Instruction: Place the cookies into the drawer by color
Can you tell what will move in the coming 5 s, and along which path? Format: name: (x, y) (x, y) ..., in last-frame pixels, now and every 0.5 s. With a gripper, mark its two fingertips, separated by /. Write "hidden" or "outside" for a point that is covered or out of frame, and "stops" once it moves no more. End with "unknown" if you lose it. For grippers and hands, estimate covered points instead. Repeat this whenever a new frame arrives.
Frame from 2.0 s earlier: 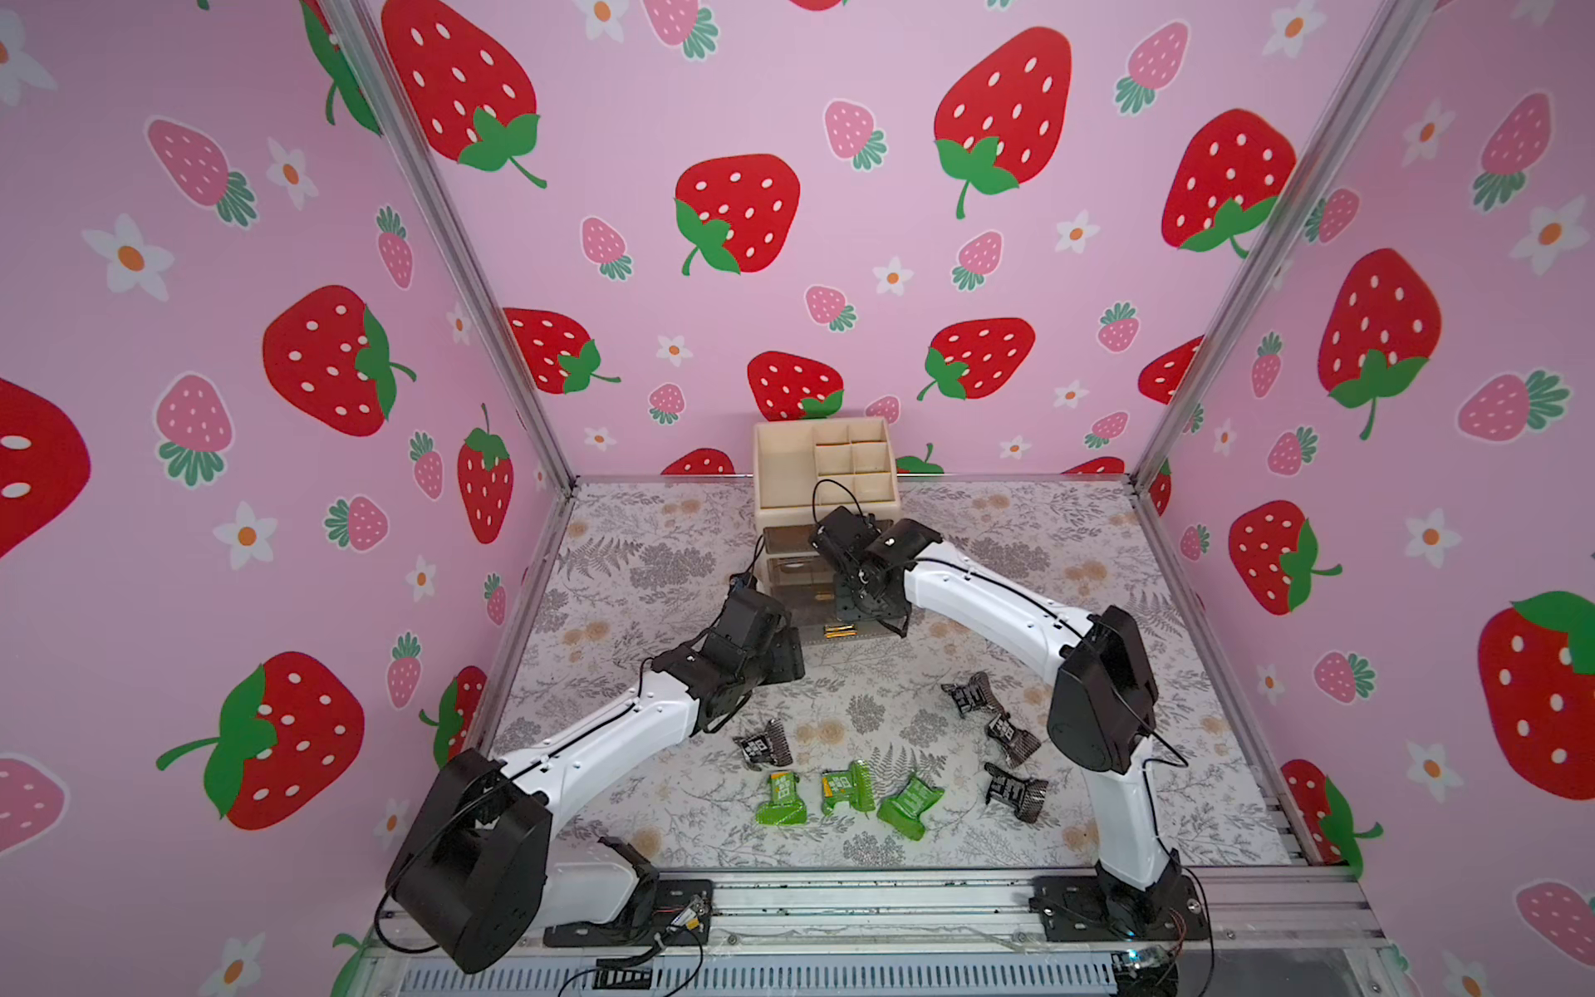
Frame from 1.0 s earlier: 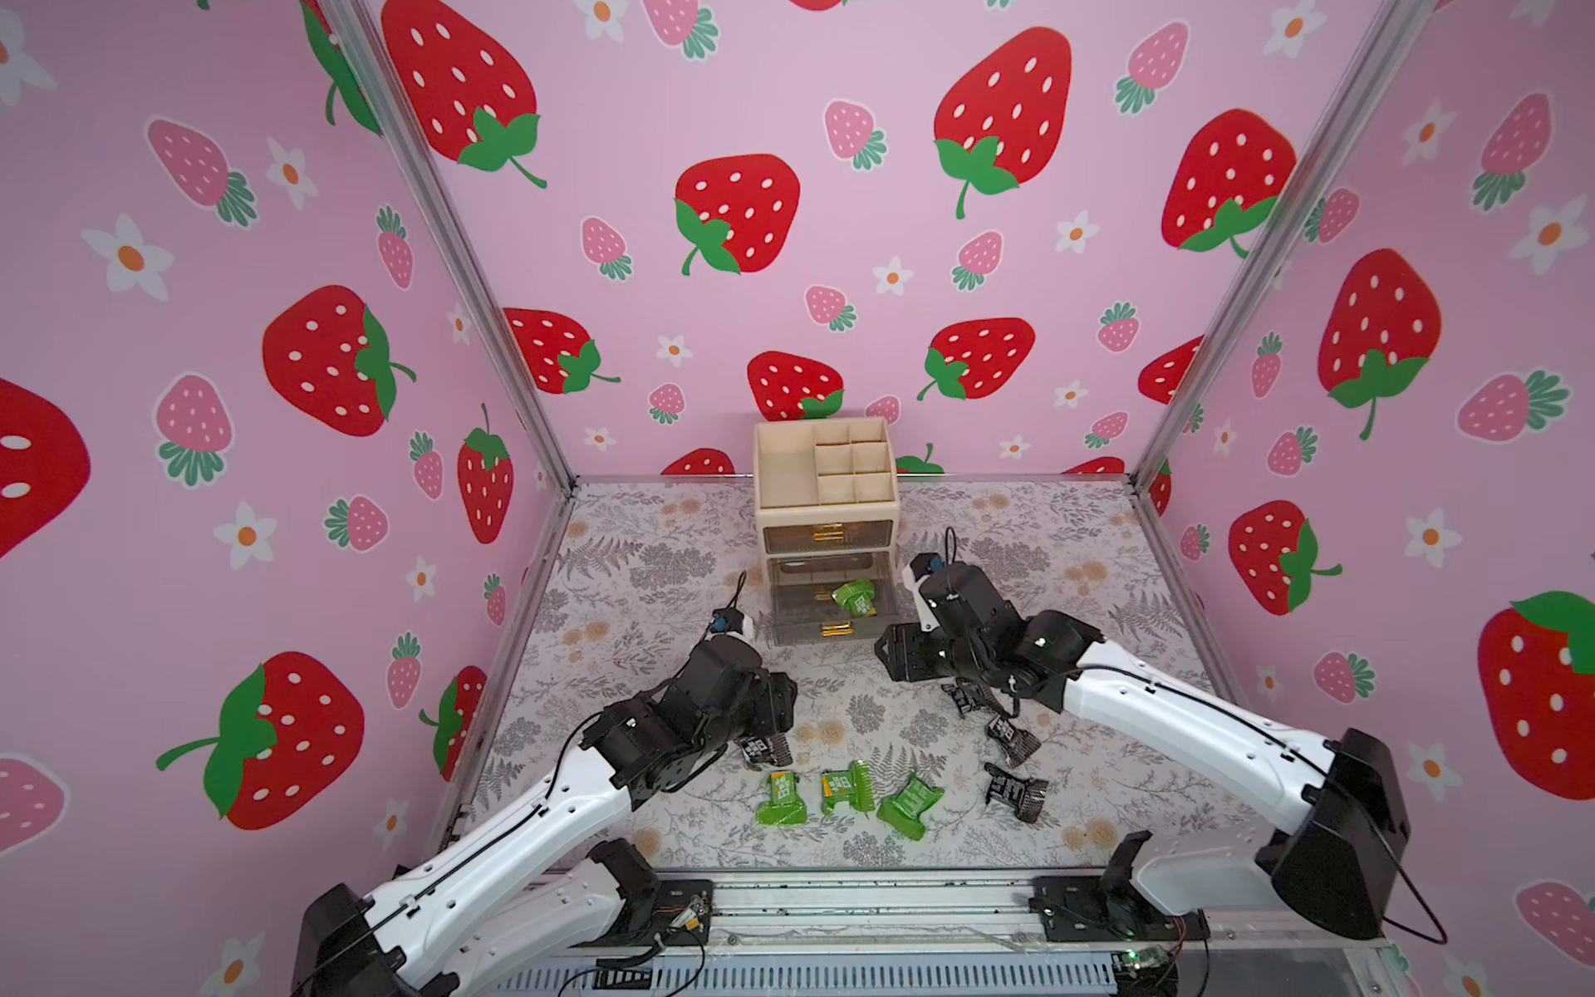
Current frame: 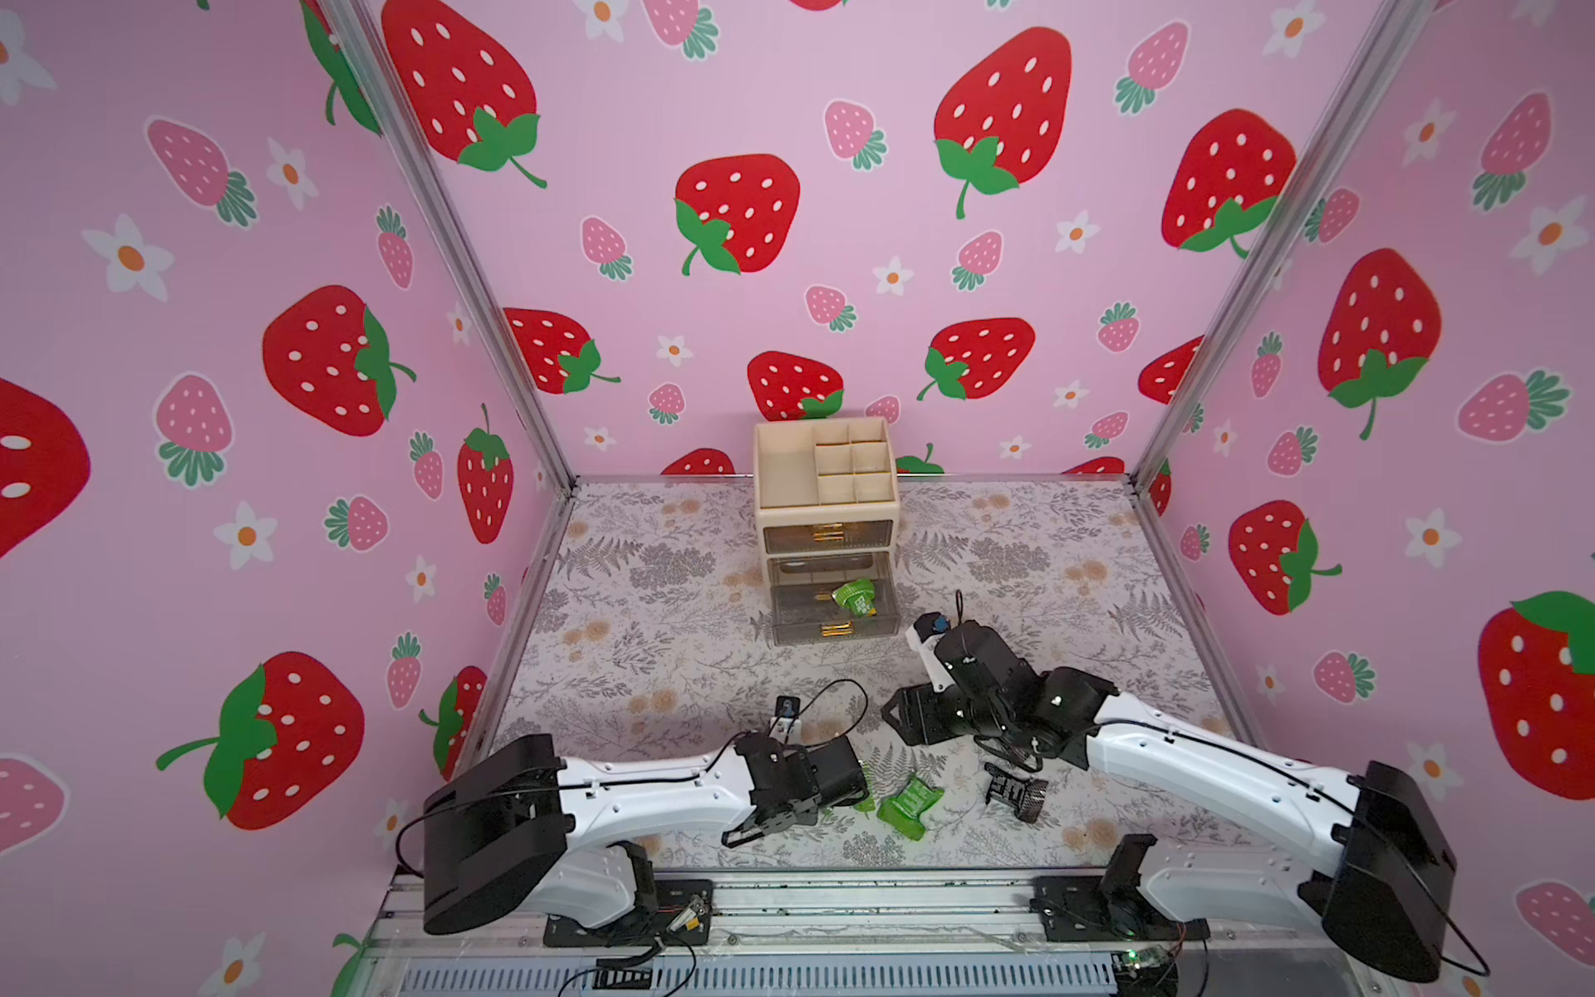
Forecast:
robot's left gripper: (763, 785)/(798, 788) (768, 785)/(797, 788) (774, 783)/(797, 786) (789, 700)/(813, 701) (796, 589)/(819, 589) (798, 592)/(819, 591) (798, 601)/(819, 601) (792, 602)/(813, 602) (791, 599)/(817, 599) (792, 598)/(819, 598) (807, 589)/(848, 592)
robot's right gripper: (882, 717)/(917, 708) (885, 713)/(921, 705) (885, 713)/(921, 704) (905, 676)/(939, 670) (891, 652)/(924, 647) (890, 649)/(922, 643) (889, 652)/(920, 645) (889, 652)/(921, 645) (889, 653)/(922, 646) (891, 655)/(923, 648) (898, 665)/(928, 662)

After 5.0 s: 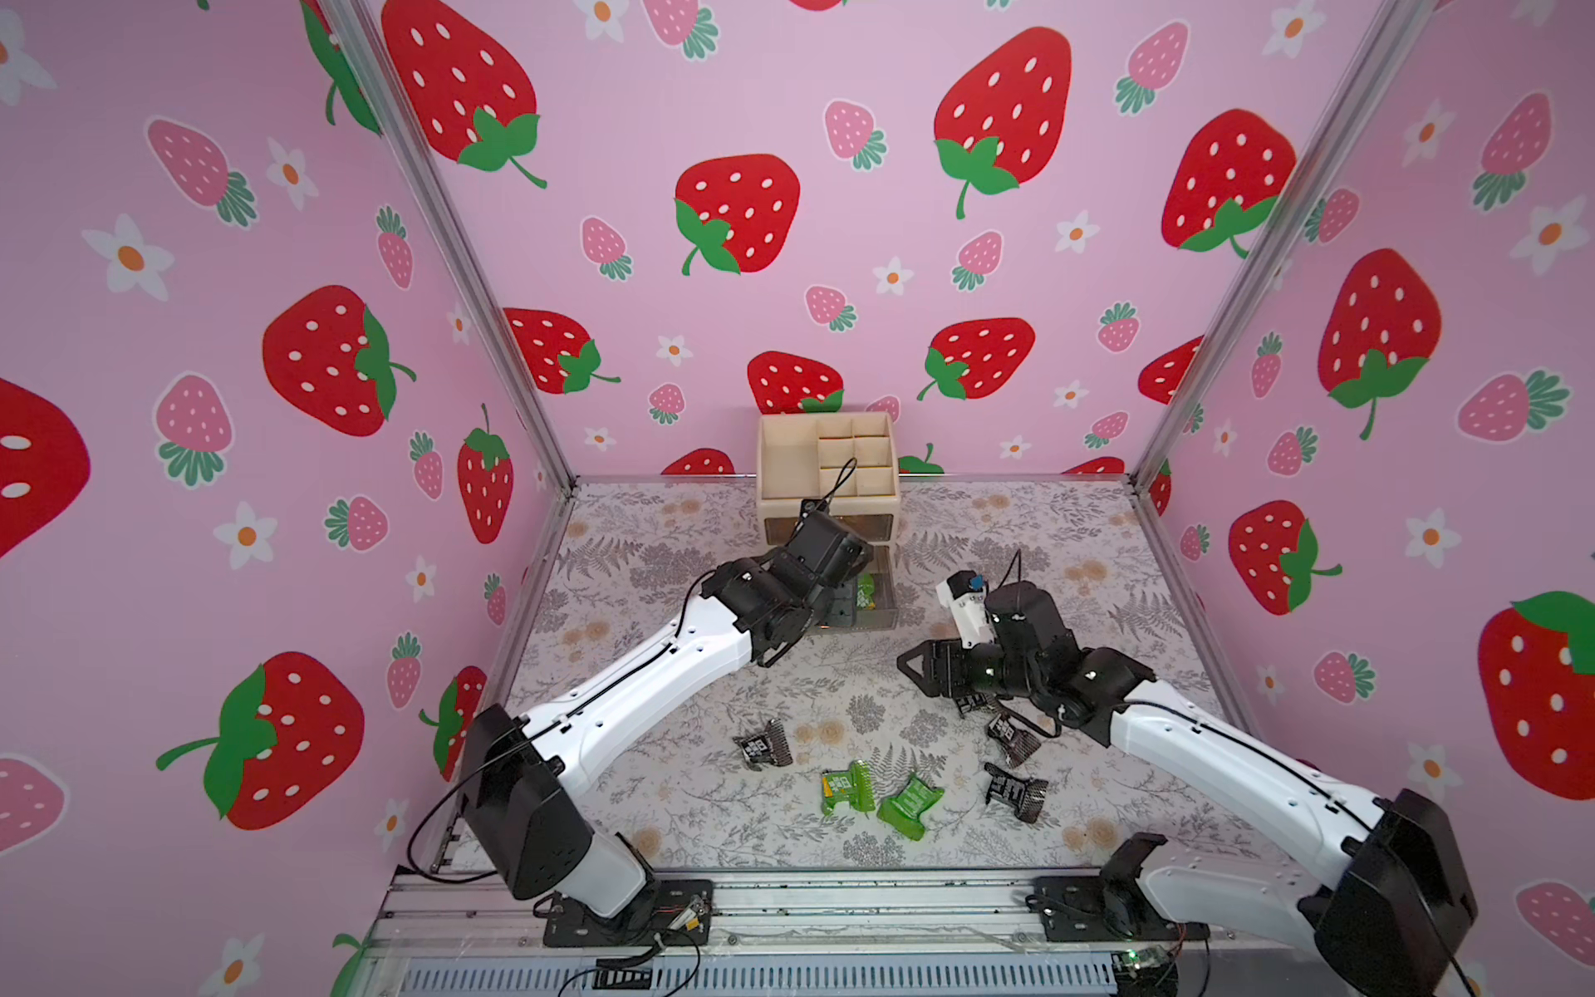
green cookie packet: (910, 805) (910, 805) (910, 805) (912, 808) (914, 810) (917, 810) (930, 765) (919, 691) (881, 615) (855, 602) (828, 588)
robot's left gripper: (807, 589)/(848, 592) (814, 692)/(857, 702) (797, 759)/(836, 768) (801, 763)/(840, 771) (800, 761)/(840, 769) (798, 760)/(837, 767) (793, 735)/(830, 737) (779, 674)/(808, 671) (763, 639)/(792, 630) (758, 627)/(788, 618) (760, 625)/(790, 615)
robot's right gripper: (898, 665)/(928, 662) (899, 755)/(934, 751) (905, 819)/(943, 814) (887, 813)/(928, 809) (892, 805)/(929, 797) (891, 805)/(925, 795) (902, 785)/(925, 779) (910, 670)/(931, 670) (846, 595)/(866, 595) (814, 590)/(833, 589) (808, 588)/(826, 588)

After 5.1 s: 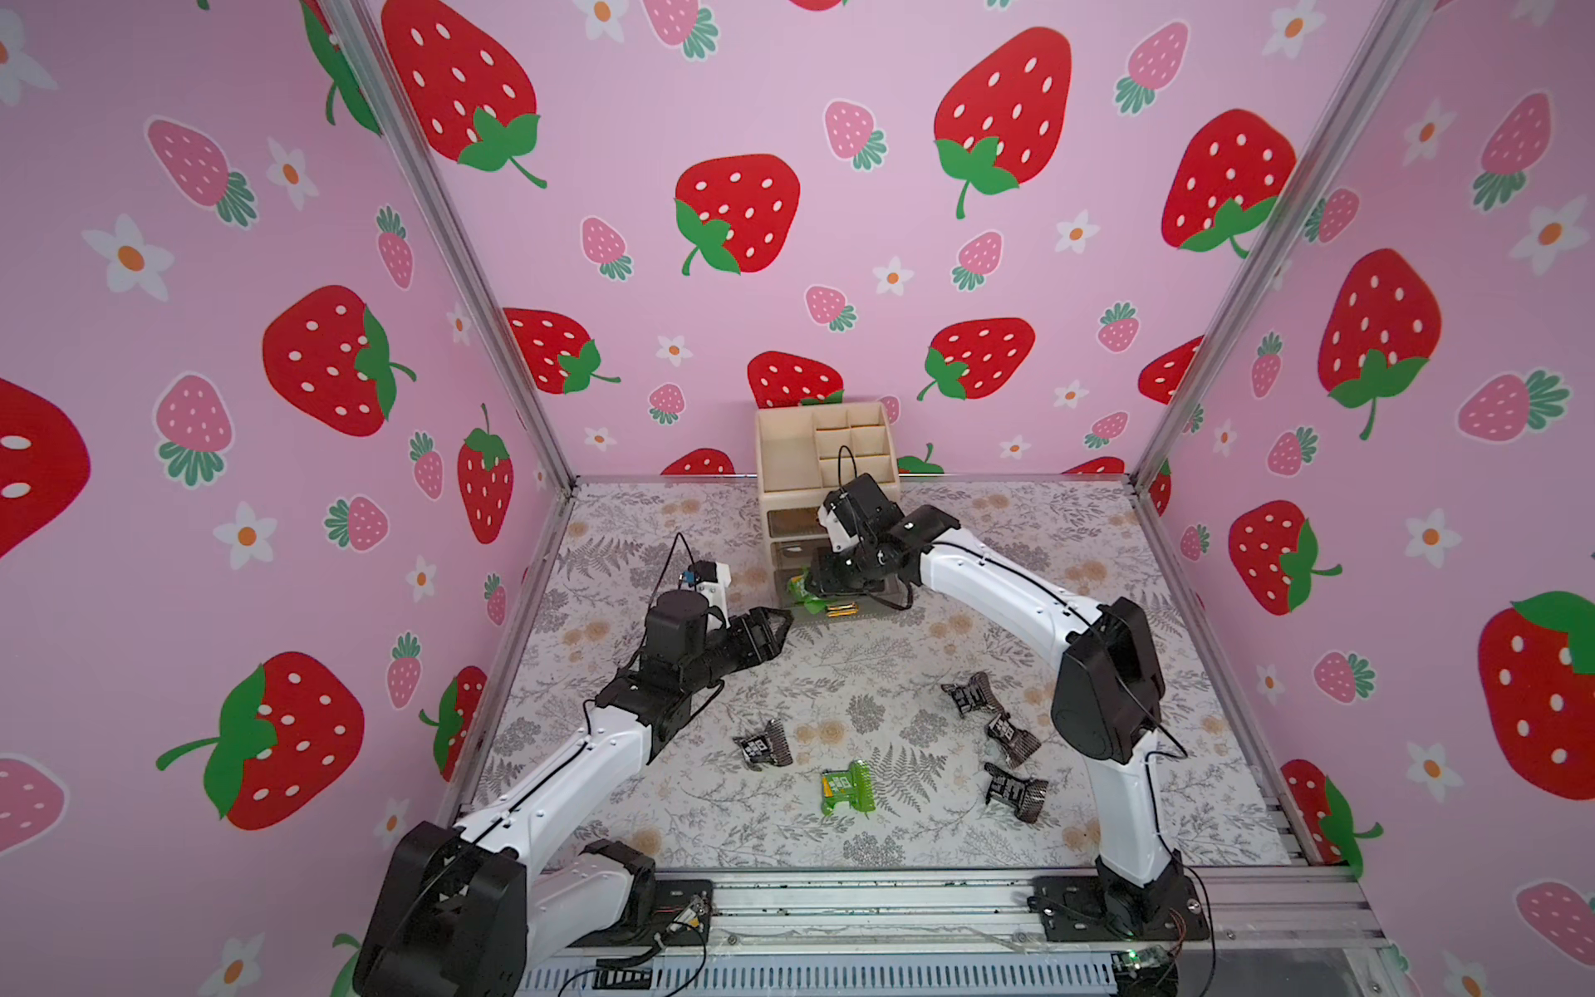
robot's left gripper: (760, 626)/(790, 616) (758, 619)/(790, 608) (763, 616)/(795, 605) (764, 614)/(796, 603) (768, 603)/(801, 592) (768, 606)/(801, 594) (767, 602)/(800, 591) (766, 599)/(799, 588) (771, 606)/(805, 597) (792, 728)/(825, 728) (820, 764)/(855, 778)
robot's right gripper: (808, 586)/(826, 586) (814, 579)/(832, 579) (820, 576)/(839, 576) (819, 571)/(837, 570) (814, 576)/(833, 572) (813, 574)/(831, 568) (813, 570)/(833, 563) (812, 572)/(838, 563) (827, 578)/(858, 568) (869, 753)/(899, 741) (911, 764)/(936, 759)

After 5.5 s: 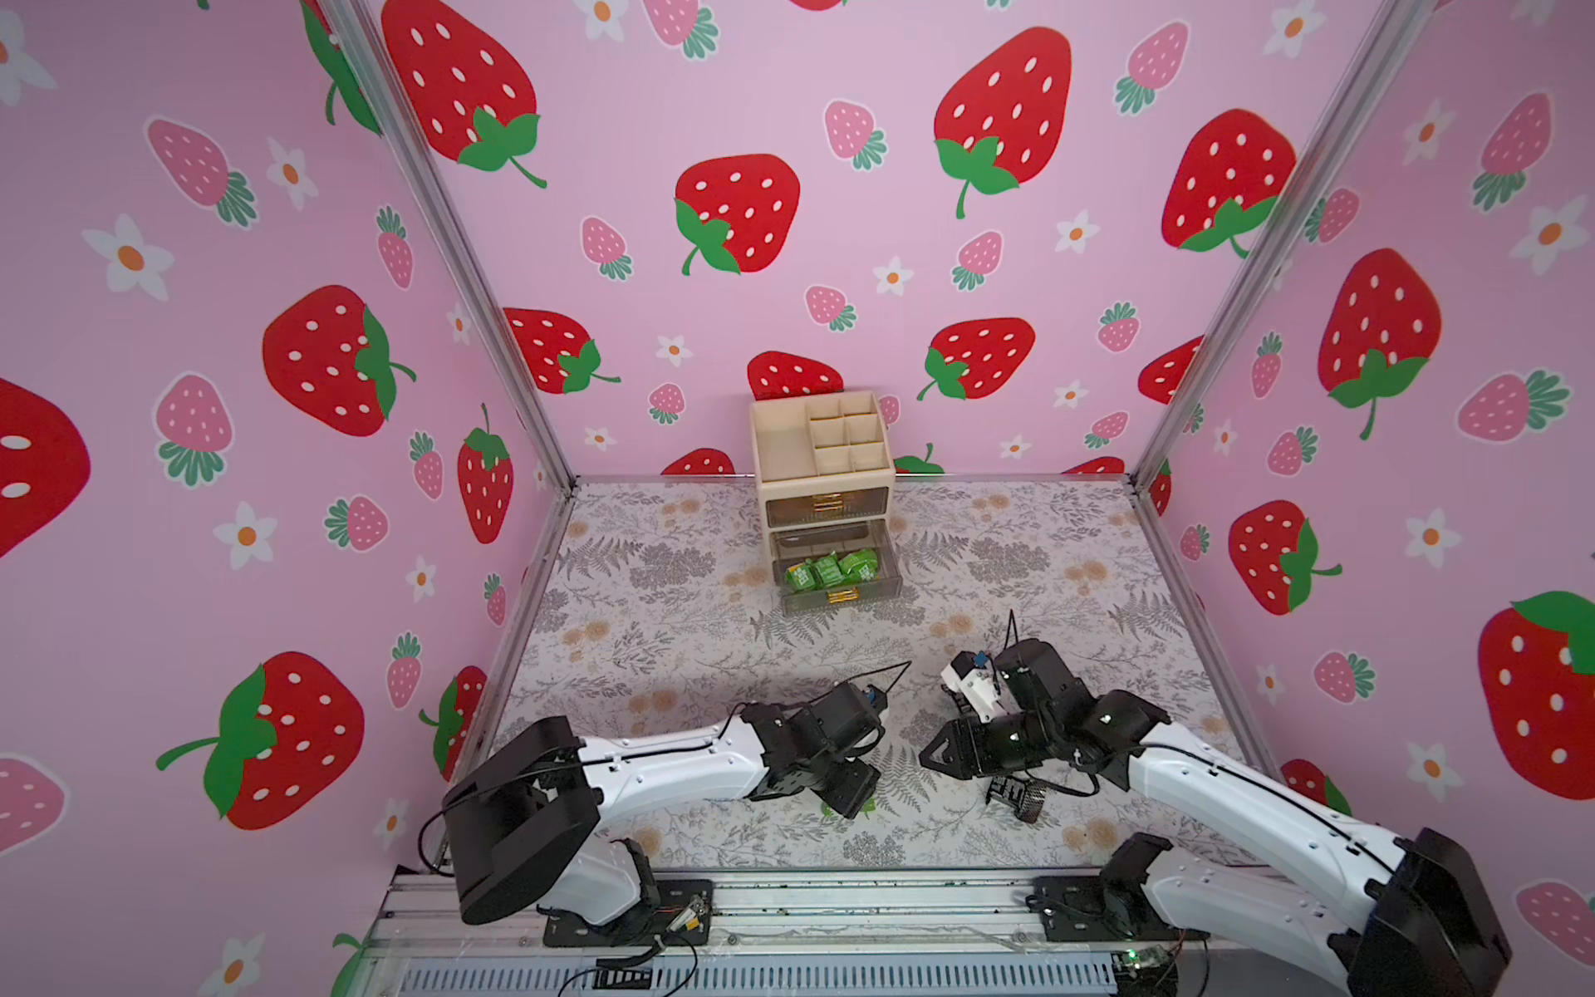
green cookie packet: (847, 788) (847, 788) hidden hidden hidden (862, 753) (862, 753) (862, 753) hidden (895, 665) (889, 591)
robot's left gripper: (839, 766)/(872, 793) (836, 774)/(867, 802) (821, 790)/(849, 815) (836, 775)/(858, 791) (849, 733)/(884, 751) (807, 715)/(846, 720) (764, 698)/(799, 694) (759, 705)/(795, 701) (758, 711)/(794, 708) (765, 699)/(799, 695) (774, 615)/(802, 606)
robot's right gripper: (921, 762)/(943, 761) (920, 763)/(941, 761) (921, 761)/(943, 759) (925, 756)/(948, 754) (938, 751)/(964, 751) (898, 769)/(935, 766) (838, 752)/(880, 748) (824, 750)/(859, 745) (837, 760)/(866, 753) (868, 737)/(889, 733) (894, 585)/(915, 586)

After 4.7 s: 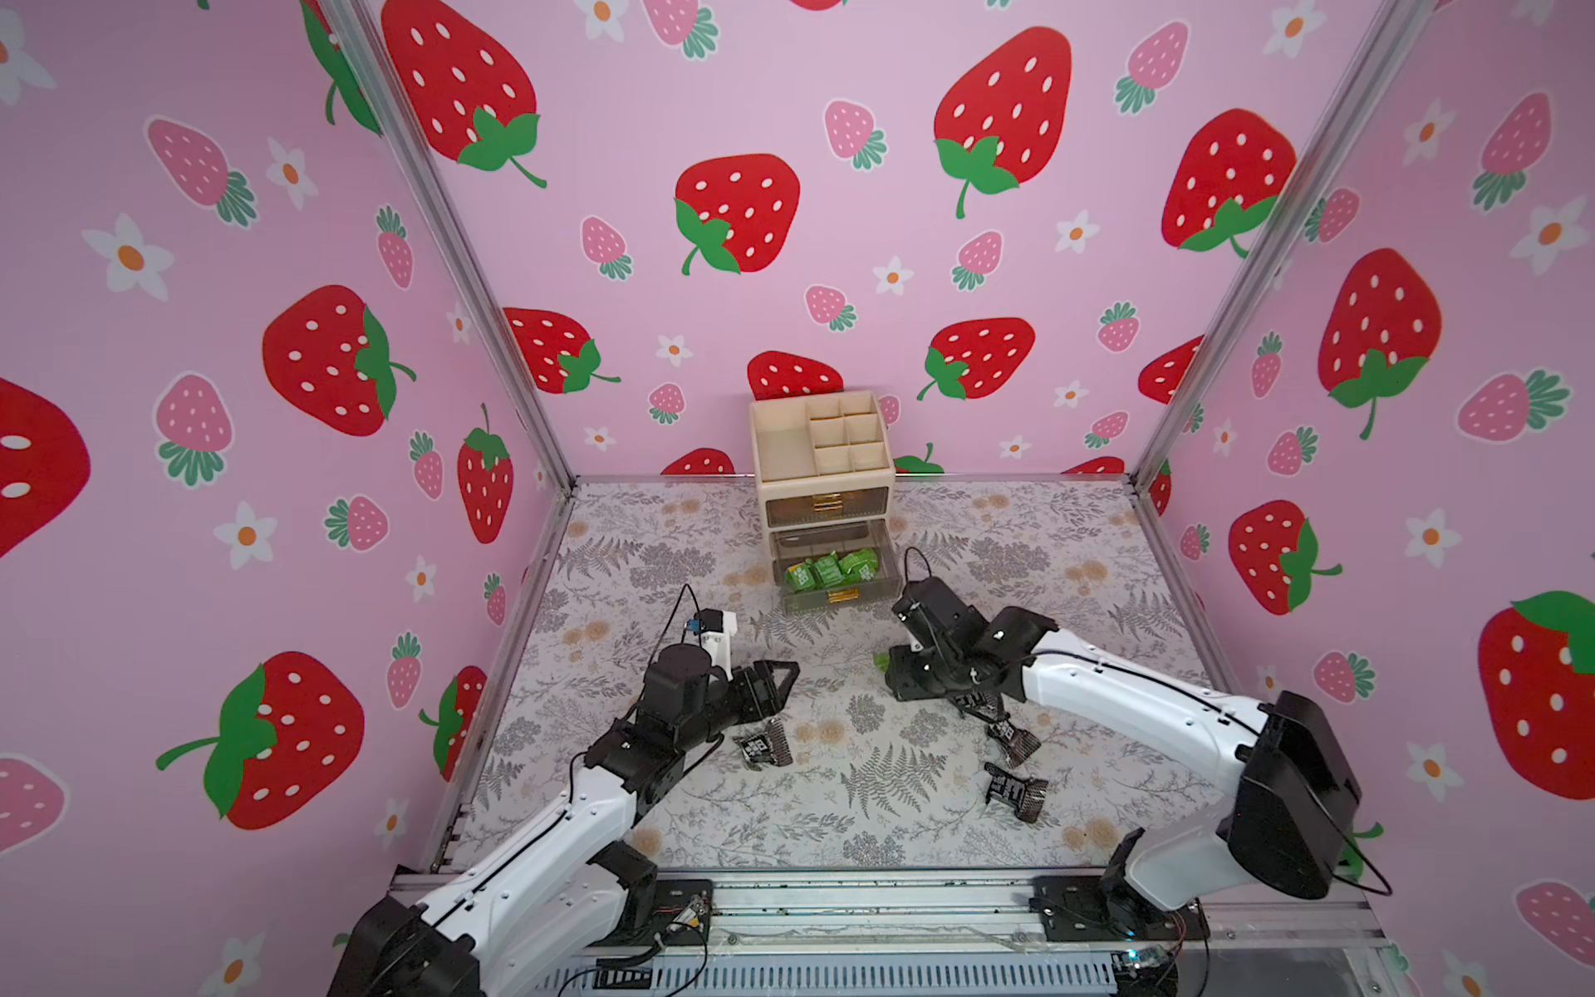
translucent drawer with yellow handle: (837, 576) (837, 576) (837, 576) (840, 571) (842, 568) (842, 568) (841, 568) (836, 570) (818, 563) (812, 549) (812, 539)
green cookie packet: (895, 665) (885, 541) hidden hidden hidden (872, 553) hidden hidden hidden hidden hidden
robot's left gripper: (766, 674)/(797, 667) (779, 589)/(808, 579) (777, 585)/(807, 574) (778, 582)/(808, 573) (779, 579)/(809, 570) (754, 513)/(792, 500) (739, 432)/(778, 422) (749, 452)/(766, 450) stops
robot's right gripper: (888, 680)/(910, 679) (874, 556)/(894, 556) (858, 558)/(878, 556) (853, 552)/(875, 550) (853, 554)/(876, 551) (856, 556)/(887, 552) (851, 624)/(877, 618) (827, 615)/(850, 607) (805, 603)/(828, 593) (805, 580)/(829, 567) (805, 569)/(830, 549)

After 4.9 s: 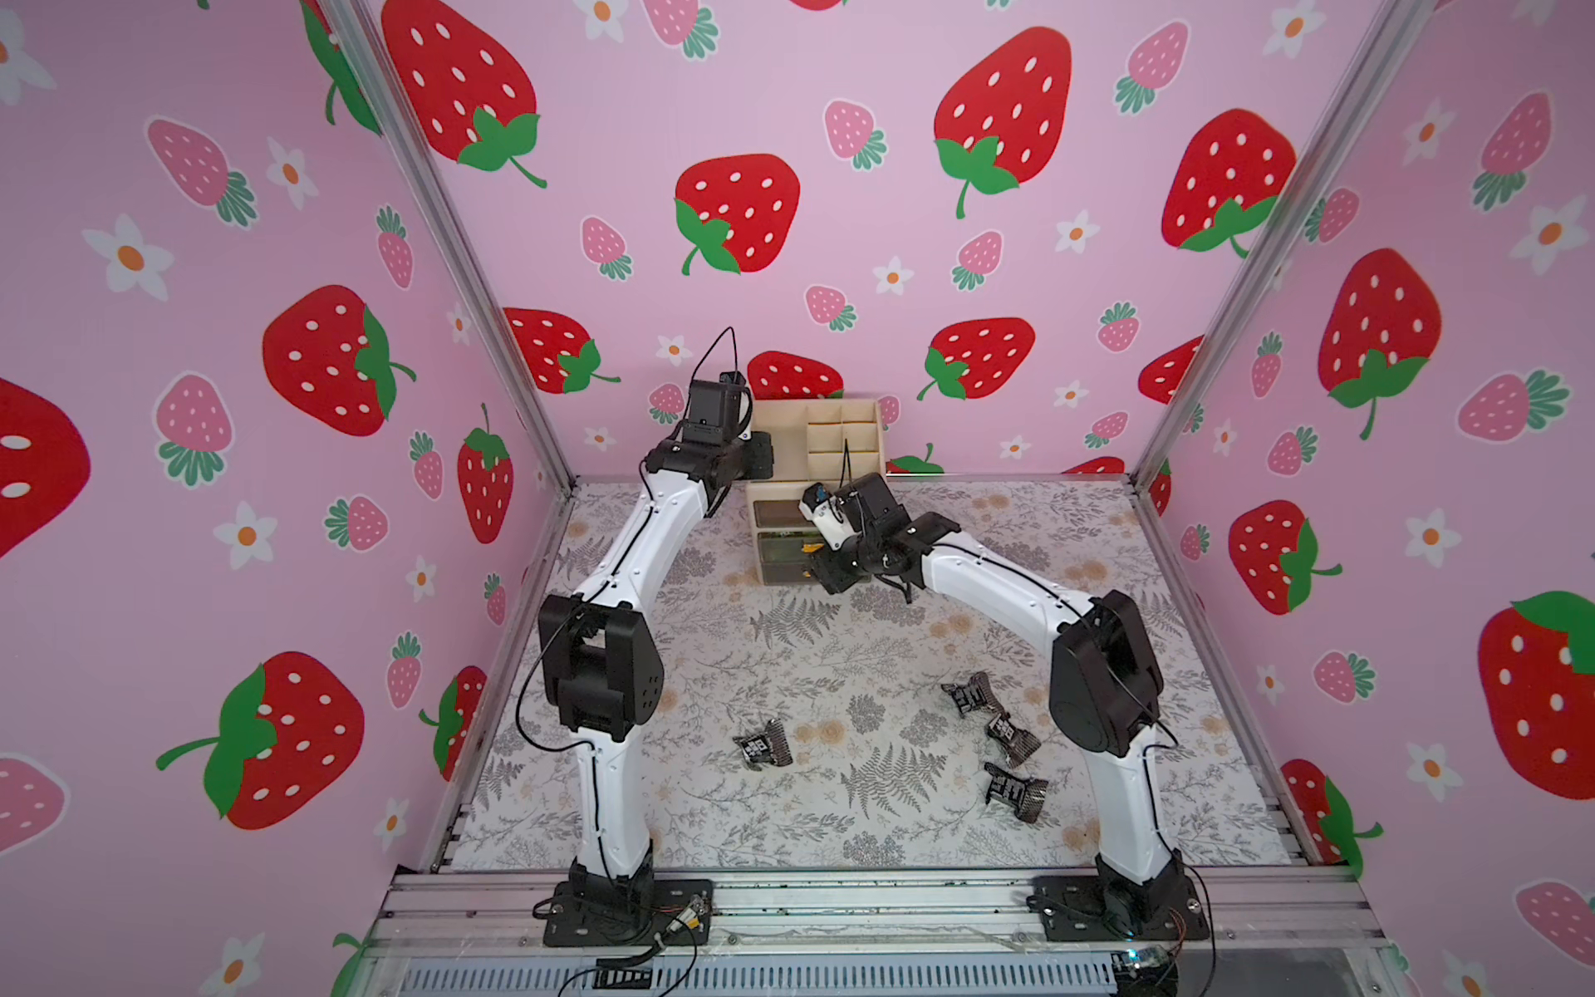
robot's left gripper: (758, 452)/(767, 452) (755, 457)/(784, 456) (722, 471)/(776, 455) (767, 587)/(785, 565) (780, 584)/(795, 562) (787, 578)/(804, 554) (803, 592)/(815, 573) (810, 576)/(817, 565) (812, 572)/(815, 567) (814, 588)/(817, 584) (808, 594)/(810, 591)
robot's right gripper: (807, 570)/(832, 553) (802, 569)/(827, 547) (819, 546)/(846, 527) (881, 476)/(911, 472) (867, 466)/(896, 460) (860, 468)/(888, 462) (859, 469)/(887, 462) stops

